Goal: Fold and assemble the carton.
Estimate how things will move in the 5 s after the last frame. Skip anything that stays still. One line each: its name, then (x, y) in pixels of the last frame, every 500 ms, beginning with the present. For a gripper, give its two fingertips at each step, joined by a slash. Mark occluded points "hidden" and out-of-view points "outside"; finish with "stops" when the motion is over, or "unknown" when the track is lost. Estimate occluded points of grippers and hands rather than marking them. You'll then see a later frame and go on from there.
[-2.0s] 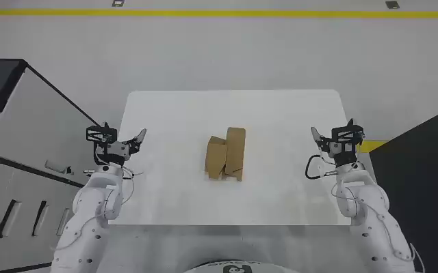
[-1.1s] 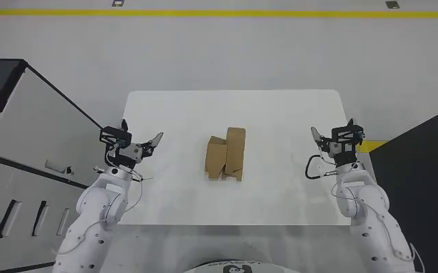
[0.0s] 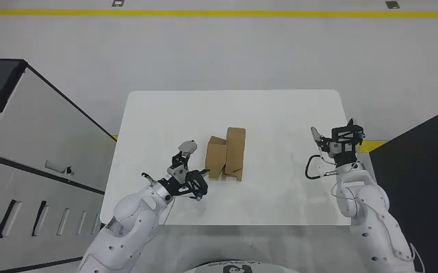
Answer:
robot's left gripper: (192, 140)/(210, 173) (203, 148)/(216, 180) (219, 159)/(224, 187) (219, 160)/(221, 186) (216, 160)/(217, 186) (218, 161)/(219, 187) (219, 161)/(219, 184) (218, 164)/(218, 181) (217, 166)/(218, 177) (220, 165)/(220, 166) (227, 158)/(227, 158)

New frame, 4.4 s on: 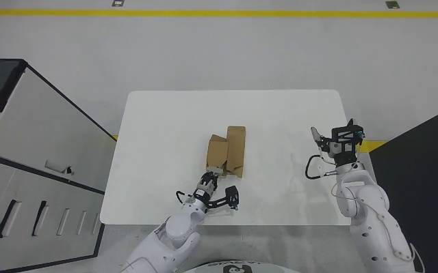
brown cardboard carton: (227, 152) (233, 153) (238, 154) (244, 158) (247, 162) (253, 172) (260, 176) (261, 179) (263, 179) (265, 180) (267, 182)
robot's left gripper: (218, 168)/(219, 168) (225, 158)/(225, 158) (229, 158)/(229, 158) (234, 164)/(234, 164) (239, 165)/(239, 166) (238, 177)/(238, 177) (242, 181)/(242, 181) (243, 184)/(243, 184) (242, 183)/(242, 183) (241, 180)/(241, 180) (244, 185)/(244, 185)
robot's right gripper: (308, 129)/(353, 122) (308, 129)/(353, 122) (306, 129)/(350, 121) (299, 146)/(330, 120) (297, 154)/(322, 127) (299, 157)/(303, 137) (294, 161)/(288, 151) (308, 150)/(285, 155) (299, 159)/(277, 161) (299, 164)/(276, 168) (291, 168)/(274, 172)

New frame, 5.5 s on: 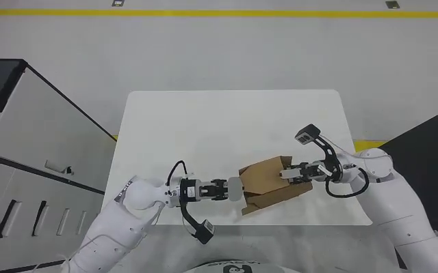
brown cardboard carton: (272, 184) (268, 187) (265, 189) (269, 185) (273, 176) (278, 164) (279, 158) (272, 157) (276, 155) (280, 153) (280, 151)
robot's left gripper: (245, 188)/(245, 188) (244, 190)/(244, 190) (245, 192)/(245, 192) (244, 194)/(244, 193) (234, 185)/(233, 179) (233, 185)/(232, 180) (235, 179)/(232, 174) stops
robot's right gripper: (279, 177)/(272, 178) (273, 181)/(270, 181) (271, 182)/(268, 182) (269, 183)/(269, 183) (277, 169)/(277, 169) (280, 162)/(280, 162) (290, 152)/(290, 152) (278, 151)/(278, 151) (278, 151)/(278, 151) (290, 149)/(289, 149) (288, 147)/(288, 147)

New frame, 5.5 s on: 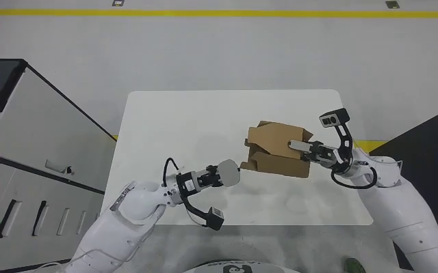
brown cardboard carton: (278, 149) (277, 151) (277, 152) (276, 154) (275, 157) (273, 159) (270, 161) (271, 162) (272, 161) (271, 158) (271, 156)
robot's left gripper: (239, 170)/(231, 166) (244, 165)/(236, 164) (245, 166)/(240, 165) (244, 165)/(240, 164) (241, 166)/(241, 166) (240, 165)/(239, 165) (239, 165)/(239, 165) (240, 165)/(239, 164) (240, 162)/(224, 160) (238, 160)/(221, 153) (237, 159)/(221, 148)
robot's right gripper: (286, 145)/(286, 145) (285, 145)/(285, 145) (283, 146)/(282, 146) (280, 148)/(280, 148) (278, 152)/(278, 152) (277, 158)/(277, 158) (274, 164)/(274, 164) (274, 163)/(274, 163) (275, 160)/(275, 160) (276, 154)/(276, 155) (275, 152)/(275, 153)

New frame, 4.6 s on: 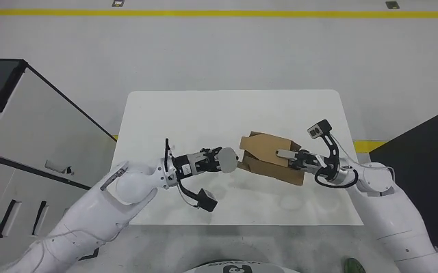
brown cardboard carton: (271, 158) (271, 156) (270, 154) (270, 153) (269, 153) (268, 152) (267, 149) (265, 147) (263, 148) stops
robot's left gripper: (238, 159)/(220, 149) (236, 158)/(221, 151) (228, 142)/(219, 157) (223, 133)/(223, 168) (226, 135)/(225, 180) (227, 137)/(227, 189) (235, 140)/(238, 193) (235, 139)/(239, 192) (239, 146)/(242, 180) (244, 158)/(245, 171) (247, 161)/(248, 173)
robot's right gripper: (275, 154)/(275, 154) (274, 151)/(274, 152) (274, 149)/(274, 150) (273, 150)/(272, 150) (271, 152)/(271, 152) (272, 152)/(272, 152) (270, 147)/(270, 147) (269, 146)/(269, 146) (268, 148)/(267, 148) (266, 143)/(266, 143) (264, 142)/(264, 142)

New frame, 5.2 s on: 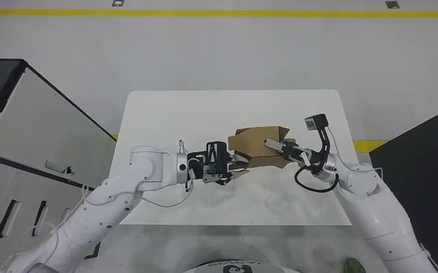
brown cardboard carton: (260, 147) (261, 148) (262, 149) (264, 148) (264, 149) (265, 149) (264, 151) (265, 152) (268, 151) (273, 148) (277, 144)
robot's left gripper: (249, 162)/(250, 175) (252, 163)/(253, 178) (252, 161)/(252, 179) (249, 161)/(250, 179) (250, 164)/(251, 183) (253, 167)/(253, 186) (254, 167)/(254, 188) (251, 164)/(251, 185) (239, 155)/(241, 175) (239, 164)/(239, 164) (243, 171)/(243, 172)
robot's right gripper: (263, 142)/(263, 142) (262, 143)/(262, 143) (263, 142)/(263, 142) (267, 141)/(267, 141) (268, 141)/(268, 141) (266, 141)/(266, 141) (264, 142)/(264, 142) (265, 143)/(265, 143) (271, 144)/(271, 144) (275, 144)/(275, 144) (284, 134)/(284, 134)

